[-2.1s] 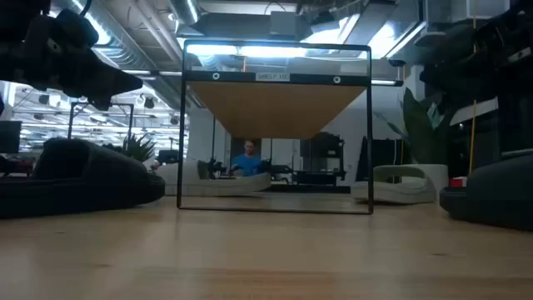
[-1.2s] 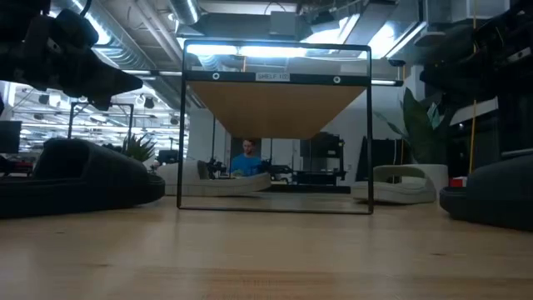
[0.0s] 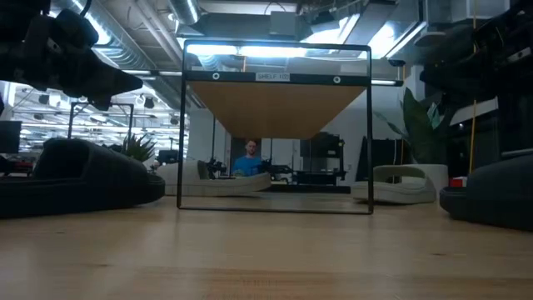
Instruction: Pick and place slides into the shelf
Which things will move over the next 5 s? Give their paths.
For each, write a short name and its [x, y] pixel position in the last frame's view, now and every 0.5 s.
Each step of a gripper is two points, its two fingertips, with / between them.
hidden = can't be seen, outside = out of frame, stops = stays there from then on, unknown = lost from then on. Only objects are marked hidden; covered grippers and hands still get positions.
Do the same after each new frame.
robot's left gripper: [141, 85]/[141, 85] [141, 85]/[141, 85] [141, 85]/[141, 85] [141, 85]/[141, 85] [141, 85]/[141, 85] [141, 85]/[141, 85] [141, 85]/[141, 85] [141, 85]/[141, 85] [142, 81]/[142, 81] [142, 80]/[142, 80] [143, 71]/[143, 71]

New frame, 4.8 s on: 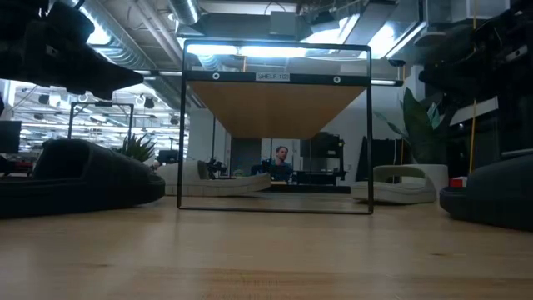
robot's left gripper: [142, 80]/[142, 80] [144, 55]/[144, 55] [163, 61]/[163, 61] [172, 65]/[172, 65] stops
robot's right gripper: [422, 81]/[421, 81] [420, 73]/[420, 73] [407, 83]/[407, 83] [400, 92]/[400, 93] [402, 105]/[402, 107] [405, 120]/[406, 121] [399, 134]/[403, 133] [400, 161]/[405, 157] [417, 175]/[423, 170] [417, 176]/[422, 171] [418, 179]/[421, 177]

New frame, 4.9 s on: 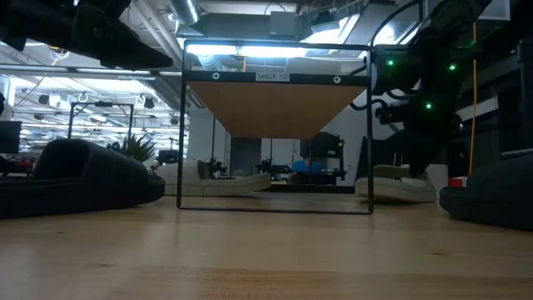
white slide sandal: [396, 185] [395, 175] [391, 150] [383, 101] [375, 53] [363, 34] [349, 23] [333, 15] [311, 13] [302, 11] [305, 6]
robot's left gripper: [172, 63]/[172, 63] [172, 63]/[172, 63] [172, 63]/[172, 63] [173, 62]/[173, 62] [176, 15]/[176, 15] outside outside outside outside outside [256, 0]/outside
robot's right gripper: [418, 180]/[423, 176] [414, 173]/[414, 173] [406, 140]/[407, 139] [393, 87]/[393, 87] [381, 45]/[381, 45] [343, 12]/[343, 12] [331, 15]/[331, 15] [328, 11]/[328, 11] [307, 7]/[307, 7] outside outside

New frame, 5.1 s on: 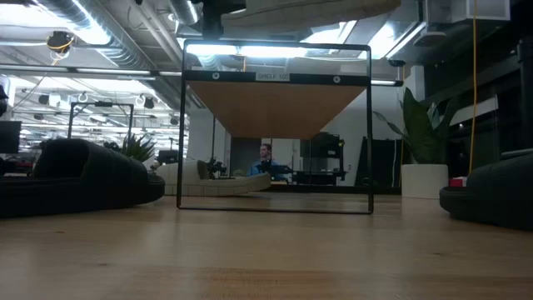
white slide sandal: [306, 5] [306, 4] [306, 5] [306, 5] [301, 12] [291, 28] [276, 54] [266, 71] [262, 79] [260, 85] hidden
robot's left gripper: [258, 2]/outside [259, 5]/outside [263, 2]/outside outside outside [261, 11]/[261, 11] [249, 40]/[249, 40] [249, 61]/[249, 61] [251, 85]/[251, 85] [250, 92]/[250, 92] [247, 98]/[247, 97]
robot's right gripper: outside outside outside outside outside outside outside [337, 16]/[337, 16] [353, 30]/[353, 30] stops

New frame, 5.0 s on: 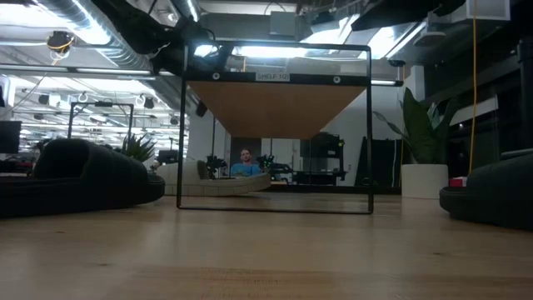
robot's left gripper: [247, 98]/[247, 97] [245, 101]/[245, 100] [247, 100]/[247, 99] [246, 102]/[249, 96] [242, 105]/[249, 95] [242, 106]/[248, 95] [245, 98]/[249, 84] [237, 100]/[242, 88] [239, 86]/[241, 71] [231, 69]/[228, 52] [229, 42]/[223, 29]
robot's right gripper: [353, 32]/[353, 32] [353, 32]/[353, 32] [353, 32]/[353, 32] [353, 32]/[353, 32] [354, 31]/[354, 31] [354, 30]/[354, 30] [352, 27]/[352, 27] [351, 25]/[351, 25] stops

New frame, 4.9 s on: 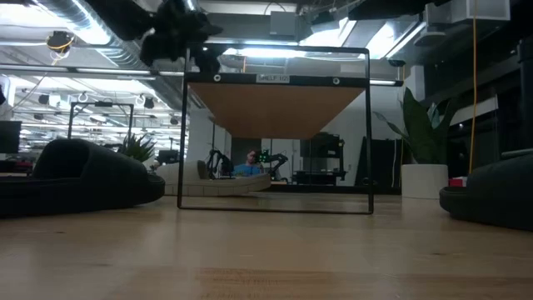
robot's left gripper: [229, 43]/[222, 29] [218, 44]/[212, 35] [210, 79]/[209, 77] [200, 105]/[200, 107] [207, 116]/[207, 120] [215, 108]/[216, 113] [216, 104]/[217, 110] [209, 107]/[210, 112] [205, 101]/[206, 108] [184, 68]/[188, 73] [165, 95]/[169, 92]
robot's right gripper: [350, 21]/[350, 21] [350, 21]/[350, 21] [351, 24]/[351, 24] [350, 25]/[350, 25] [349, 30]/[349, 30] [349, 30]/[349, 30] [349, 30]/[349, 30] [348, 29]/[348, 29] [348, 29]/[348, 29] [349, 30]/[349, 30] [344, 41]/[344, 41]

